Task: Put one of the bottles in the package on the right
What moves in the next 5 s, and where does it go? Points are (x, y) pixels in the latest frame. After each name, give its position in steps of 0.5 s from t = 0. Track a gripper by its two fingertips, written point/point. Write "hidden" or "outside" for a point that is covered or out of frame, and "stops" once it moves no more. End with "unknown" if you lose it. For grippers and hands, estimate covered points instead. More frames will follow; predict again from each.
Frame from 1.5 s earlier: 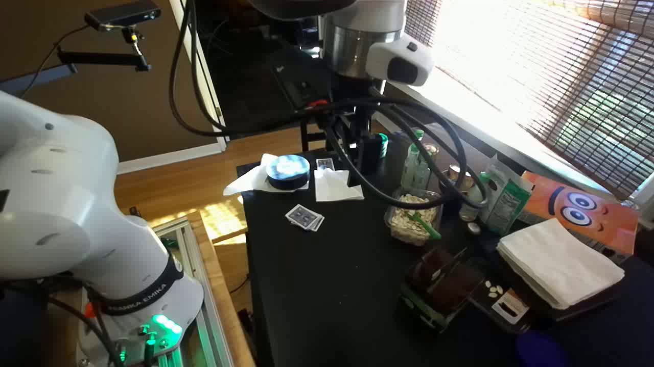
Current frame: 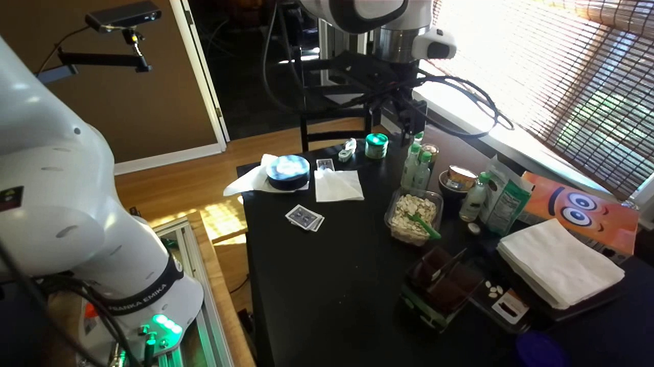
small clear bottle with green cap: (422, 172) (422, 172) (422, 172) (422, 172) (422, 172) (422, 172) (422, 172) (426, 164) (430, 155) (433, 146) (435, 151)
gripper: (404, 145)/(378, 126) (425, 143)/(399, 129) (427, 142)/(399, 128) (430, 146)/(405, 133) (442, 157)/(417, 146) (447, 166)/(424, 155) (439, 169)/(423, 161) (430, 168)/(422, 164) (430, 151)/(423, 148) (443, 131)/(435, 128) (448, 138)/(440, 134)

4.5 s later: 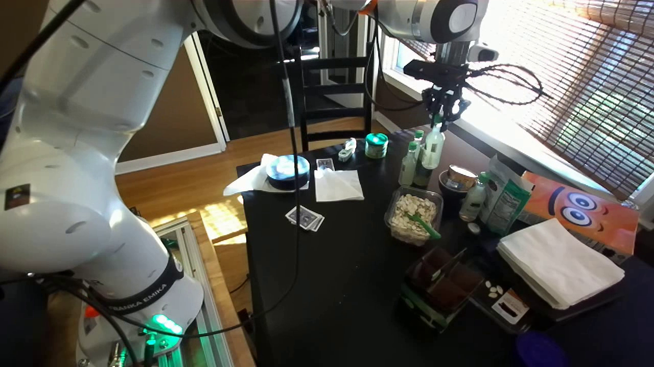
small clear bottle with green cap: (433, 146) (434, 151) (443, 153) (437, 160) (433, 169) (436, 188) (442, 213) (446, 230) (446, 240) (445, 248) (444, 257)
gripper: (443, 132)/(435, 128) (446, 138)/(438, 134) (460, 136)/(452, 132) (448, 149)/(441, 143) (444, 151)/(436, 145) (450, 173)/(443, 165) (454, 201)/(449, 192) (459, 220)/(455, 210) (459, 229)/(455, 219) (459, 235)/(455, 225) (456, 245)/(452, 235)

